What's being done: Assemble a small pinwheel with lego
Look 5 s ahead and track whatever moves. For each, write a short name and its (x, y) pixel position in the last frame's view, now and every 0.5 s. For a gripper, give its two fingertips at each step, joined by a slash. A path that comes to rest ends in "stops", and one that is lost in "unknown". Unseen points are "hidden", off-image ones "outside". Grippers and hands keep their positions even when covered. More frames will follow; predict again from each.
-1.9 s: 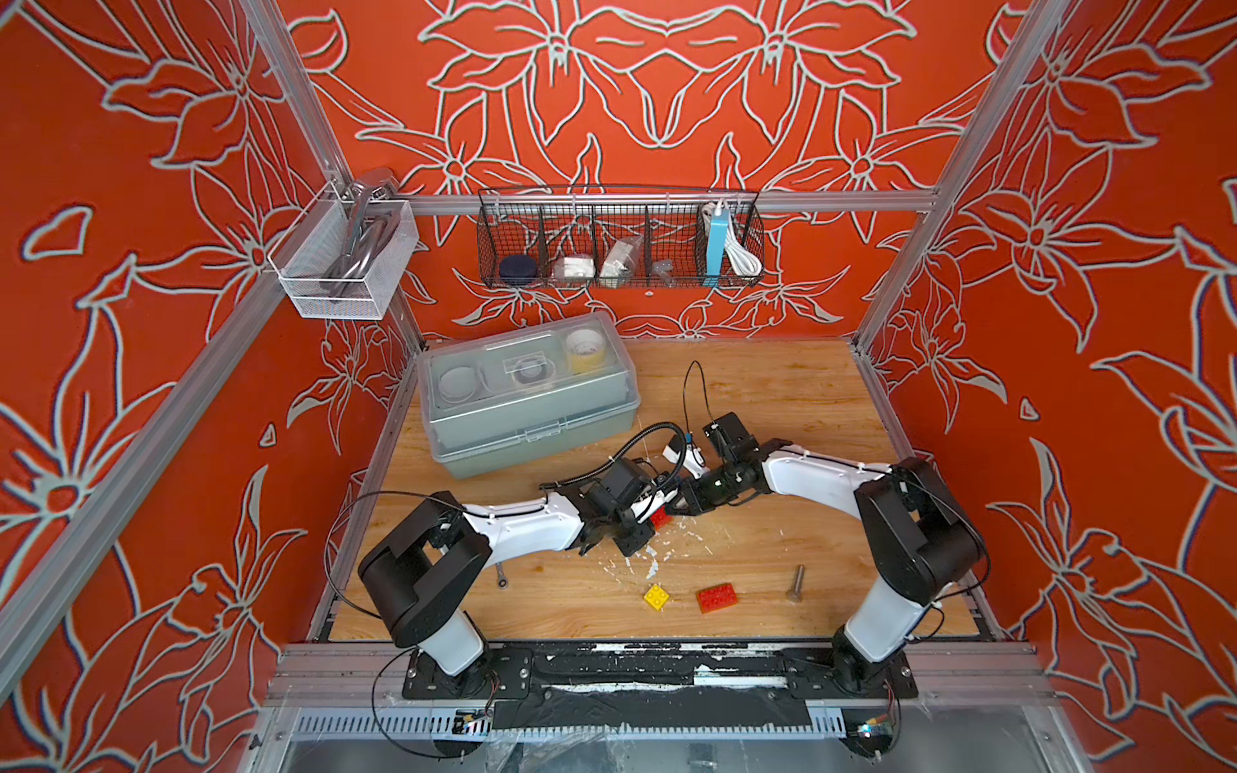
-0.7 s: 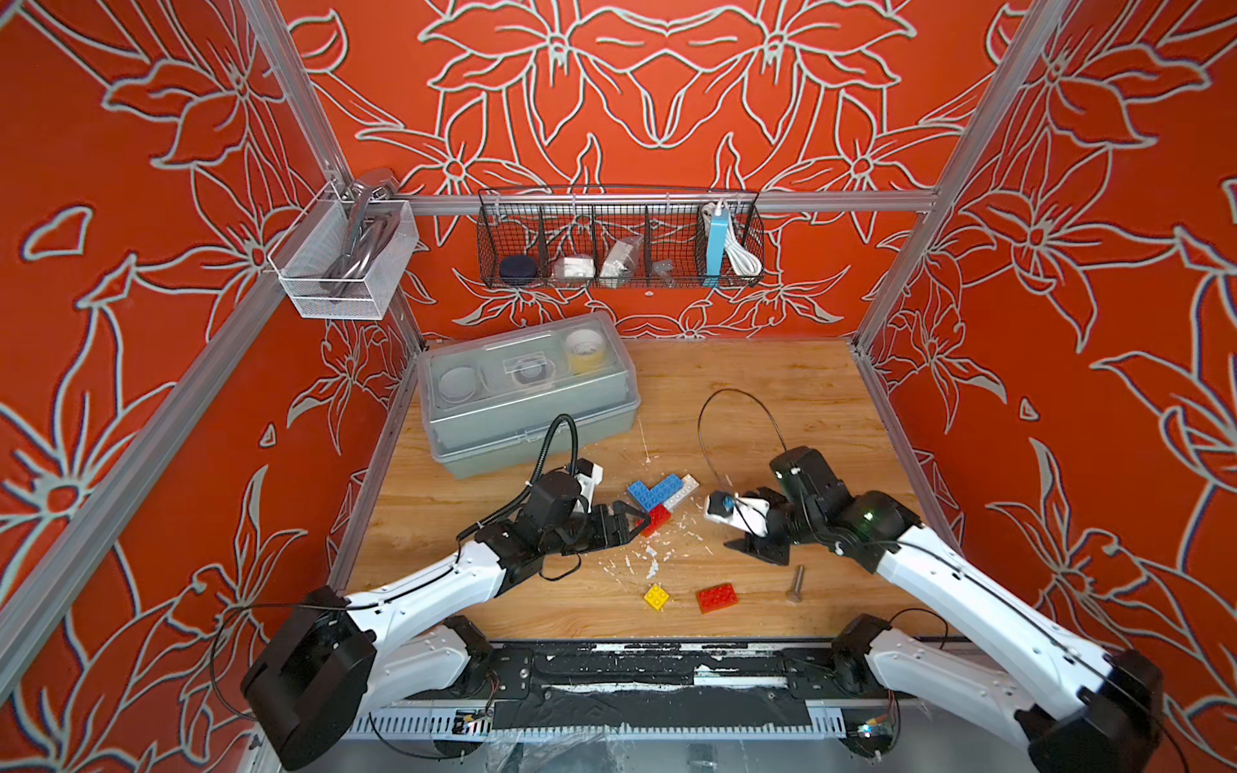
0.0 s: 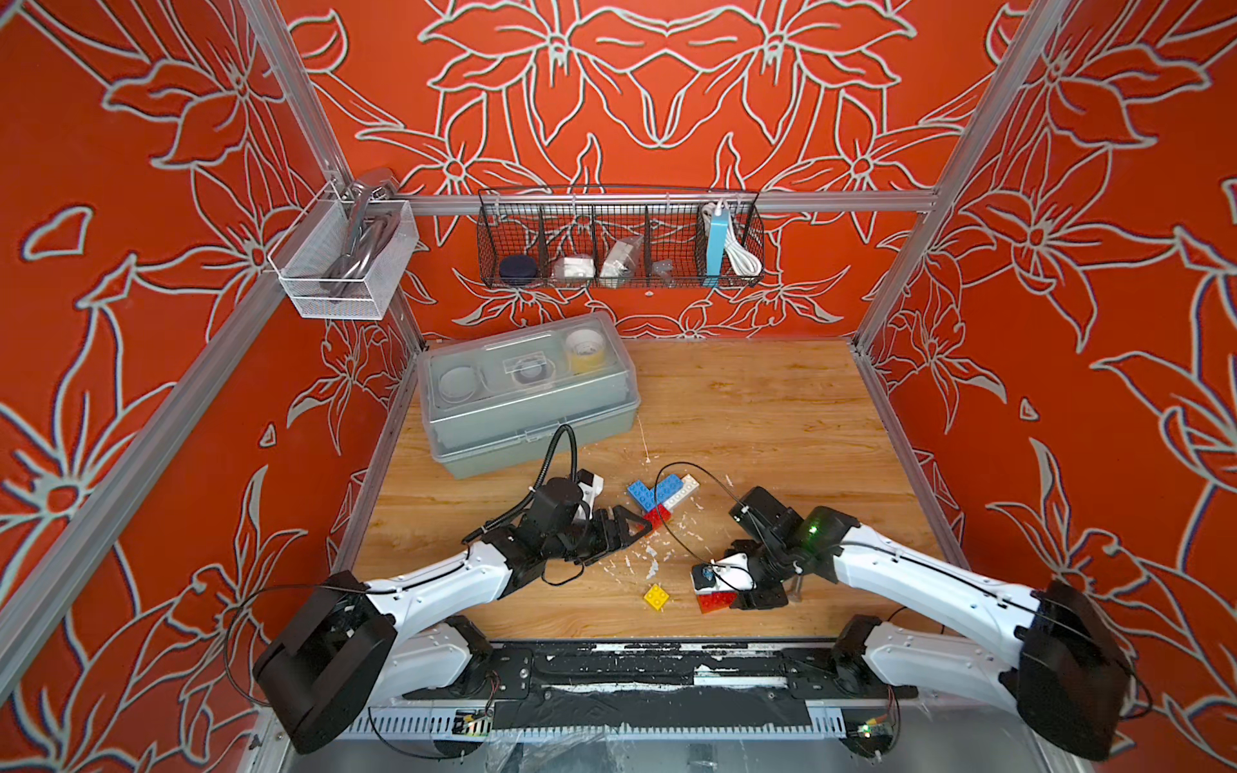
red lego brick: (717, 597) (717, 599) (710, 562) (703, 525) (694, 495) (680, 495) (680, 497) (678, 501) hidden hidden hidden
robot's left gripper: (621, 542)/(648, 528) (622, 543)/(648, 530) (622, 541)/(648, 529) (627, 519)/(655, 511) (630, 508)/(662, 500) (632, 507)/(668, 501) (635, 507)/(671, 502) (637, 505)/(671, 500) stops
robot's right gripper: (732, 607)/(724, 579) (732, 610)/(725, 584) (726, 599)/(723, 582) (706, 540)/(713, 525) (705, 516)/(716, 506) (686, 514)/(697, 505) (688, 519)/(698, 510) (682, 524)/(693, 515) stops

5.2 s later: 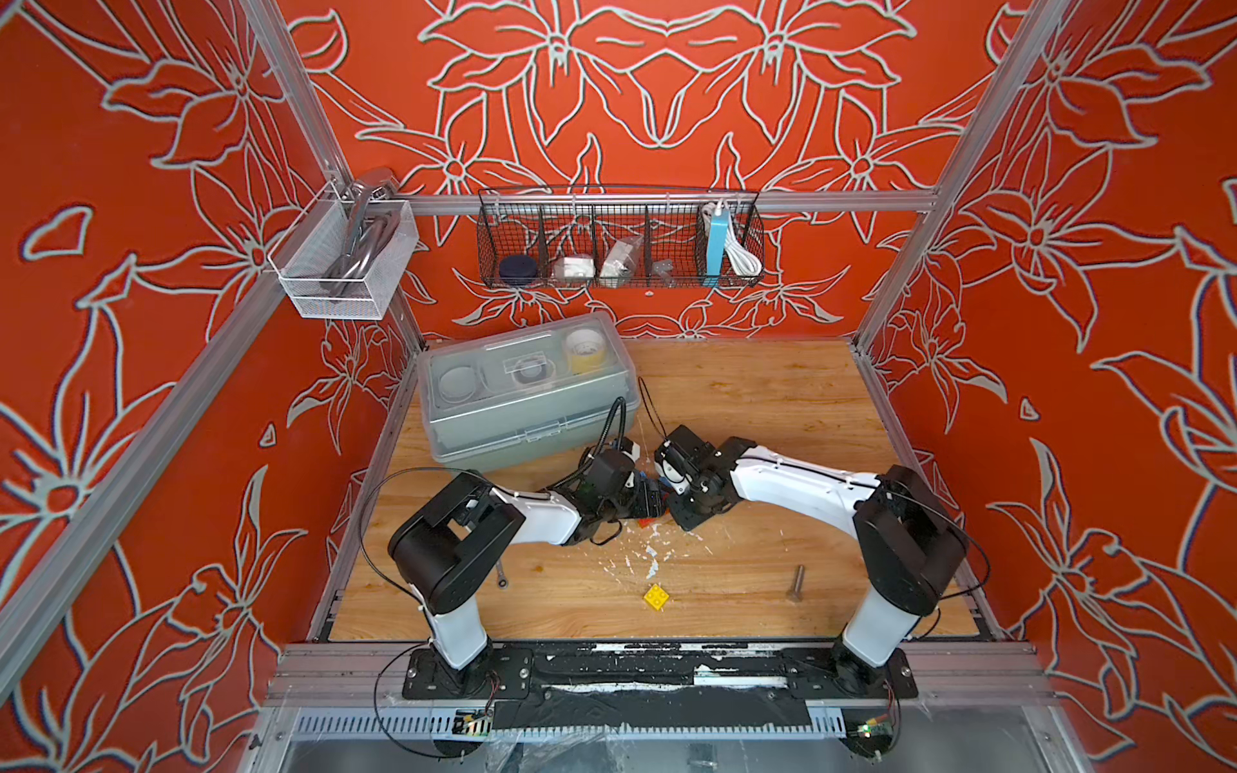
robot's left gripper: (642, 497)/(671, 495) (643, 485)/(672, 481) (658, 478)/(688, 474) (620, 448)/(658, 444) (567, 532)/(602, 518) (567, 552)/(601, 535) (567, 551)/(601, 534) (578, 546)/(606, 525) (608, 510)/(629, 485) (617, 514)/(638, 491) (618, 515)/(640, 494)
robot's right gripper: (677, 521)/(689, 513) (667, 511)/(682, 503) (688, 520)/(700, 509) (677, 556)/(693, 538) (655, 593)/(673, 569) (648, 601)/(662, 582) (650, 601)/(661, 587) (656, 575)/(665, 563) (685, 487)/(691, 474) (673, 487)/(675, 474) (671, 492)/(672, 479)

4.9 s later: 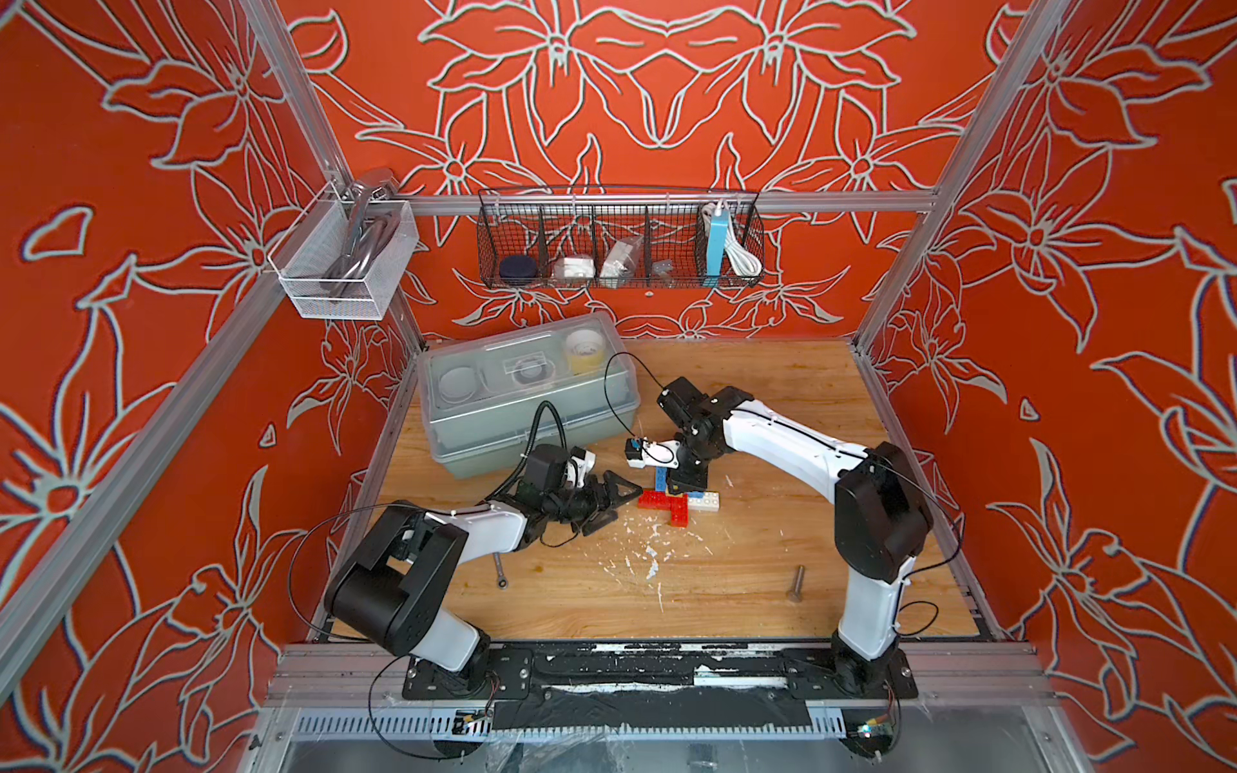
blue, white and red lego assembly: (678, 491) (678, 491) (678, 491) (680, 492) (681, 494) (682, 495) (692, 500) (702, 505) (711, 510) stops
robot's left gripper: (618, 515)/(640, 493) (618, 516)/(640, 495) (620, 517)/(642, 497) (627, 520)/(649, 500) (625, 519)/(648, 499) (623, 517)/(646, 497) (625, 517)/(649, 499) (605, 520)/(632, 500) (576, 505)/(612, 487) (498, 464)/(546, 457) (466, 481)/(514, 479)
robot's right gripper: (672, 491)/(673, 478) (670, 493)/(671, 481) (673, 498)/(675, 486) (674, 498)/(676, 486) (670, 499)/(674, 487) (674, 498)/(679, 487) (675, 496)/(679, 485) (687, 495)/(700, 493) (696, 489)/(715, 490) (754, 459)/(806, 455) (774, 473)/(822, 466)

